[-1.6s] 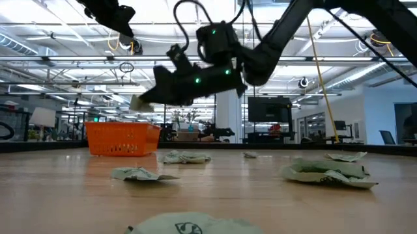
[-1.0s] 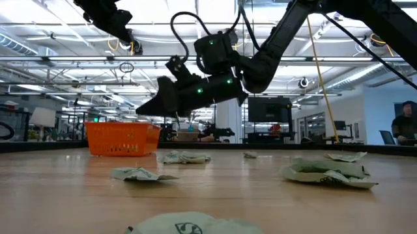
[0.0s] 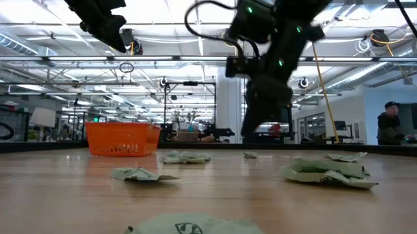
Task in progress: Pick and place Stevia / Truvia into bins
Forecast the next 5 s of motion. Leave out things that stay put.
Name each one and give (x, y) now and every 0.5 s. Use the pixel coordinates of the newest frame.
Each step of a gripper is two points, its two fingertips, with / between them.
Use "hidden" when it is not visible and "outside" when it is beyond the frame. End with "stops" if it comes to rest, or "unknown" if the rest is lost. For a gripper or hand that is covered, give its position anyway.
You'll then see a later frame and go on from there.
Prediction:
green sweetener packet: (250, 155) (250, 155) (249, 155) (191, 77) (154, 61) (135, 102) (134, 120) hidden hidden hidden hidden
robot's left gripper: (123, 51)/(126, 52) (124, 51)/(126, 52) (124, 52)/(127, 52) (125, 51)/(128, 51) (131, 45)/(133, 45) (134, 43)/(136, 43) (136, 44)/(139, 43) (57, 37)/(51, 28) outside outside outside
robot's right gripper: (241, 134)/(241, 132) (246, 161)/(245, 156) (243, 154)/(242, 152) (185, 59)/(185, 59) (153, 53)/(154, 53) (129, 104)/(129, 105) (130, 108)/(133, 108) (127, 88)/(130, 88) (127, 88)/(130, 87) (128, 84)/(132, 83) (129, 84)/(133, 84)

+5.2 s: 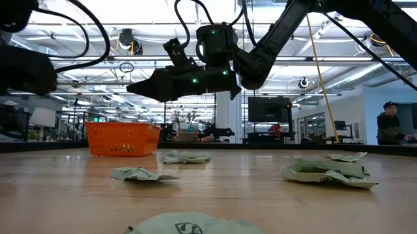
green sweetener packet: hidden hidden hidden hidden hidden (32, 162) (52, 160) (57, 158) (67, 156) (104, 118) hidden
robot's left gripper: outside outside outside outside outside (48, 172)/(46, 173) (65, 140)/(61, 140) (66, 158)/(41, 161) (69, 168)/(59, 172) (107, 114)/(106, 115) (120, 120)/(120, 120)

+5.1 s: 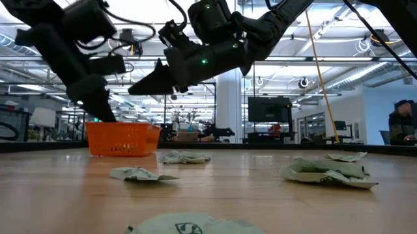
green sweetener packet: (338, 157) (338, 157) (338, 157) (338, 157) (337, 157) (331, 155) (274, 99) (212, 61) (156, 78) (140, 112) hidden
robot's left gripper: (119, 127)/(119, 127) (128, 124)/(128, 125) (149, 92)/(150, 93) (150, 93)/(152, 94) (152, 89)/(155, 91) (152, 90)/(154, 92) (150, 88)/(153, 91) (139, 56)/(144, 56) (136, 53)/(141, 53) (135, 55)/(140, 55) (135, 57)/(139, 56)
robot's right gripper: (130, 85)/(133, 86) (169, 69)/(169, 72) (256, 75)/(256, 78) (329, 140)/(335, 138) (336, 157)/(343, 155) (337, 169)/(338, 169) (268, 106)/(268, 106) (212, 58)/(212, 58) (155, 73)/(155, 73) (138, 115)/(138, 115) (137, 116)/(140, 117)

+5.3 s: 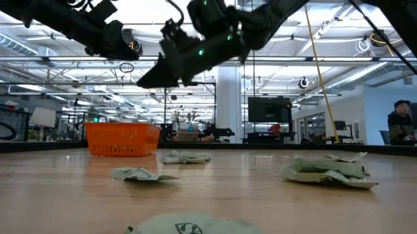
green sweetener packet: (347, 157) (347, 157) (347, 157) (347, 157) (349, 157) (349, 157) (349, 156) (248, 128) (147, 99) (142, 120) hidden
robot's left gripper: (134, 59)/(139, 58) (133, 63)/(137, 63) (131, 67)/(135, 67) (133, 64)/(137, 64) (133, 64)/(137, 64) (133, 64)/(137, 64) (133, 64)/(137, 64) (133, 61)/(137, 61) (136, 48)/(141, 47) (135, 53)/(140, 53) (134, 54)/(139, 54)
robot's right gripper: (139, 82)/(142, 83) (212, 93)/(212, 96) (334, 119)/(328, 118) (381, 167)/(372, 161) (354, 151)/(349, 149) (358, 171)/(352, 168) (347, 167)/(347, 166) (208, 73)/(208, 73) (146, 96)/(146, 96) (141, 112)/(143, 113) (144, 93)/(146, 95)

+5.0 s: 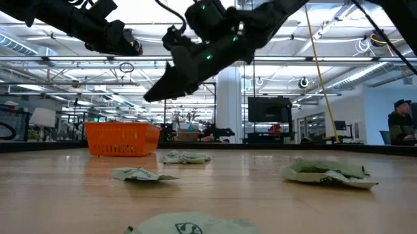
green sweetener packet: (195, 157) (195, 157) (197, 156) (183, 136) (160, 105) hidden hidden hidden hidden hidden hidden
green sweetener packet: (142, 174) (142, 174) (142, 174) (142, 174) (142, 174) (142, 174) (142, 174) (142, 174) (142, 174) (142, 174) (150, 170)
robot's left gripper: (134, 54)/(139, 54) (134, 55)/(139, 55) (134, 55)/(139, 55) (134, 55)/(139, 55) (136, 49)/(141, 49) (137, 45)/(142, 44) (143, 47)/(146, 45) (146, 33)/(136, 23) (129, 37)/(104, 21) (152, 118)/(124, 116) (150, 167)/(123, 169)
robot's right gripper: (144, 93)/(146, 95) (189, 132)/(186, 131) (196, 154)/(194, 151) (191, 143)/(191, 143) (148, 73)/(148, 73) (135, 99)/(138, 99) (160, 69)/(160, 71) (206, 43)/(204, 47) (205, 26)/(203, 30) (203, 23)/(202, 28) (202, 22)/(201, 27)

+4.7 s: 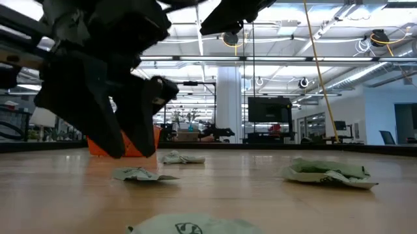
green sweetener packet: (142, 174) (155, 168) (148, 127) (139, 90) hidden hidden hidden hidden hidden hidden hidden
green sweetener packet: (192, 159) (192, 159) (192, 159) (192, 159) (192, 159) (192, 159) (192, 159) (192, 159) (189, 159) (194, 157) (172, 90)
robot's left gripper: (150, 148)/(121, 148) (148, 174)/(120, 175) (141, 123)/(139, 123) (131, 93)/(129, 94) (130, 116)/(130, 116) (128, 124)/(128, 125) (131, 121)/(129, 125) (164, 87)/(161, 90) (173, 71)/(170, 76) (154, 76)/(149, 81) (123, 51)/(122, 54)
robot's right gripper: (203, 23)/(202, 28) (202, 23)/(201, 27) (202, 22)/(201, 27) (202, 22)/(201, 27) (202, 22)/(201, 27) (203, 27)/(202, 31) (209, 55)/(206, 57) (192, 101)/(186, 103) (187, 158)/(186, 154) (190, 158)/(190, 157) (174, 64)/(174, 64)

